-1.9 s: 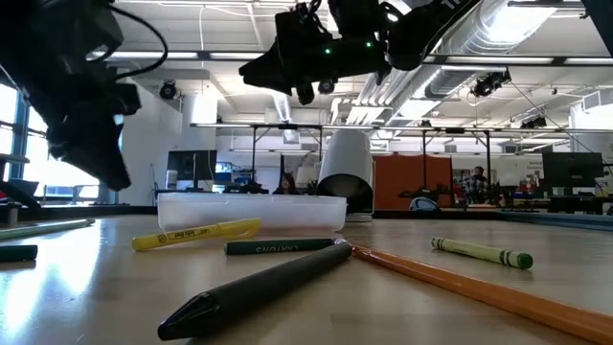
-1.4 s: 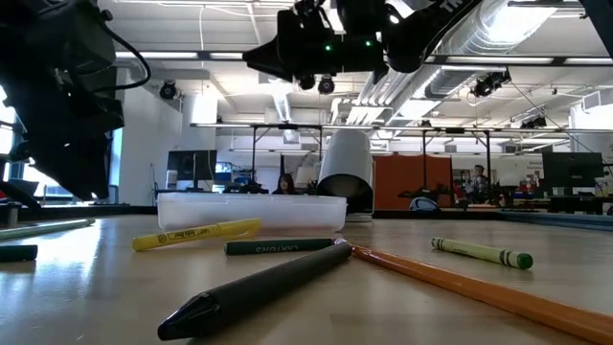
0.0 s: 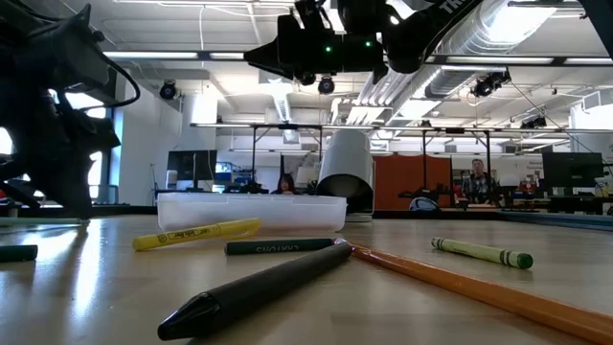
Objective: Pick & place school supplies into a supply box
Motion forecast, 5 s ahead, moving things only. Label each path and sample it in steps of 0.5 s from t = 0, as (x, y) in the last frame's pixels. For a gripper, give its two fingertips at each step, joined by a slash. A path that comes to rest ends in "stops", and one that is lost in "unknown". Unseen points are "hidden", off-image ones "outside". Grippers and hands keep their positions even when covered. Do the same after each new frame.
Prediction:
pale green pencil: (8, 221) (8, 221) (11, 221) (15, 220) (25, 220) (33, 220) stops
robot's left gripper: (87, 216)/(89, 216) (78, 221)/(92, 218) (71, 232)/(78, 232) (104, 223)/(107, 223) (119, 216)/(121, 216) (127, 212)/(130, 212) (141, 177)/(142, 177) (85, 188)/(87, 187) (39, 197)/(39, 198) (3, 211)/(0, 211) outside
robot's right gripper: (245, 56)/(250, 59) (245, 57)/(249, 60) (245, 57)/(249, 60) (245, 57)/(249, 60) (235, 45)/(235, 48) (232, 43)/(232, 46) (232, 43)/(232, 46) (232, 40)/(233, 41) (232, 24)/(234, 24) (232, 30)/(233, 29) (232, 29)/(233, 29)

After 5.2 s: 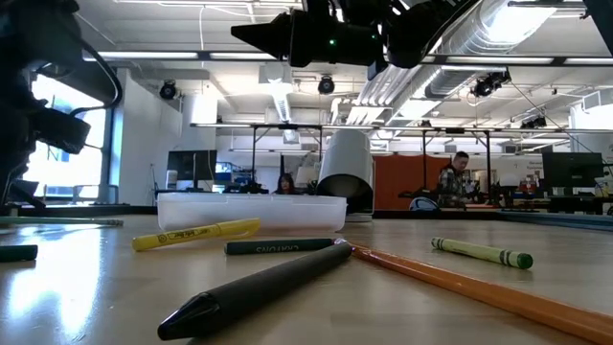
pale green pencil: (33, 220) (51, 199) (69, 178) (121, 167) (209, 175) (239, 199) hidden hidden hidden hidden hidden
robot's left gripper: outside outside (13, 209)/(12, 209) (85, 162)/(84, 162) (199, 181)/(199, 180) (234, 218)/(234, 218) (217, 206)/(217, 207) (189, 172)/(185, 173) (173, 100)/(175, 98) (62, 161)/(68, 155) outside
robot's right gripper: (232, 29)/(233, 29) (232, 31)/(233, 31) (232, 31)/(233, 31) (265, 65)/(269, 64) (293, 77)/(297, 79) (294, 79)/(297, 81) (295, 80)/(299, 83) (296, 84)/(300, 88) (303, 96)/(307, 100) (314, 99)/(317, 105) (335, 97)/(334, 103)

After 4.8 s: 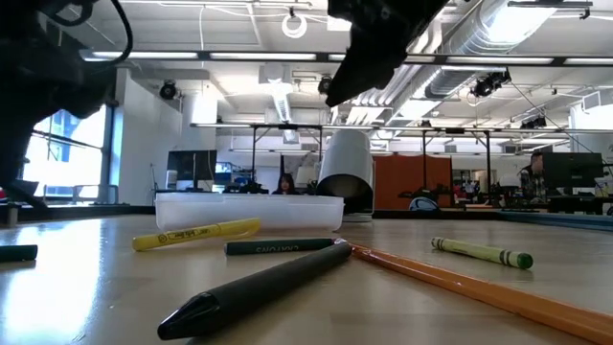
pink-handled scissors: hidden hidden hidden hidden (80, 135) (141, 155) (217, 180) (263, 200) (266, 210) (268, 218) (268, 218)
robot's left gripper: outside/(2, 180) outside outside outside (122, 139)/(123, 138) (257, 118)/(257, 118) (294, 154)/(294, 155) (286, 189)/(284, 195) (290, 130)/(287, 133) (175, 40)/(160, 20) (74, 128)/(56, 125)
robot's right gripper: (327, 97)/(327, 103) (339, 95)/(337, 101) (340, 96)/(338, 102) (339, 96)/(337, 102) (339, 96)/(337, 101) (412, 138)/(412, 142) (417, 138)/(412, 140) (414, 137)/(409, 139) (403, 131)/(398, 134) (416, 126)/(413, 131) (424, 116)/(430, 124)

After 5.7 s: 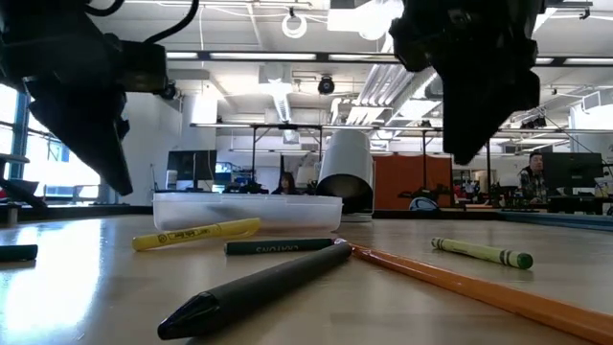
light green crayon: (482, 253) (482, 253) (471, 253) (458, 254) (462, 254) (493, 254) (490, 249) (435, 238) (353, 205) (287, 156) (289, 171)
robot's left gripper: (129, 191)/(126, 186) (178, 185)/(179, 181) (184, 191)/(185, 186) (184, 190)/(184, 184) (181, 191)/(182, 184) (181, 191)/(182, 184) (181, 191)/(183, 184) (176, 141)/(173, 125) (164, 85)/(158, 65) (153, 94)/(147, 79) (158, 95)/(152, 82)
robot's right gripper: (447, 156)/(456, 163) (467, 225)/(482, 230) (460, 245)/(477, 251) (389, 227)/(406, 235) (427, 241)/(442, 246) (451, 248)/(465, 250) (474, 252)/(475, 252) (396, 234)/(396, 234) (324, 193)/(324, 193) (265, 138)/(265, 138) (272, 154)/(272, 154)

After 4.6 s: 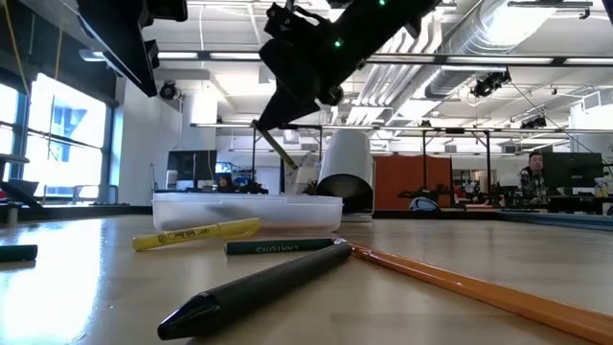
light green crayon: (276, 146) (292, 177) hidden hidden hidden hidden hidden hidden hidden hidden hidden
translucent plastic supply box: (247, 213) (247, 213) (252, 213) (256, 213) stops
robot's right gripper: (260, 128)/(260, 128) (274, 161)/(274, 160) (294, 192)/(294, 192) (274, 171)/(279, 170) (282, 54)/(278, 78) outside outside outside outside outside outside

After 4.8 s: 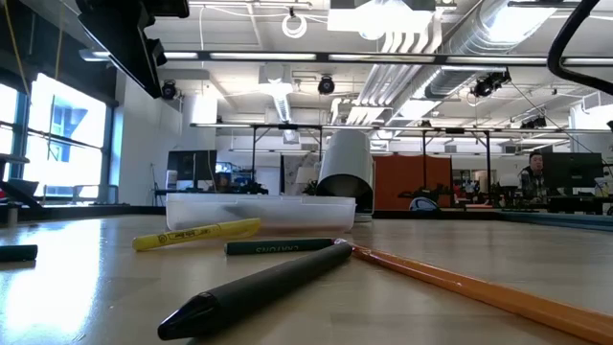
light blue pencil: hidden hidden (456, 188) (307, 155) (287, 150) (285, 163) hidden hidden hidden hidden hidden
robot's left gripper: (161, 96)/(152, 84) (161, 96)/(153, 84) (168, 92)/(160, 79) (172, 89)/(163, 77) (172, 89)/(163, 77) (171, 89)/(163, 76) (175, 90)/(168, 78) (157, 100)/(154, 89) stops
robot's right gripper: outside outside (405, 183)/(405, 184) (308, 159)/(308, 159) (274, 131)/(274, 131) (285, 176)/(285, 176) (281, 179)/(282, 178) (267, 131)/(268, 132) (286, 123)/(289, 127) (324, 217)/(328, 214) (326, 241)/(333, 237)

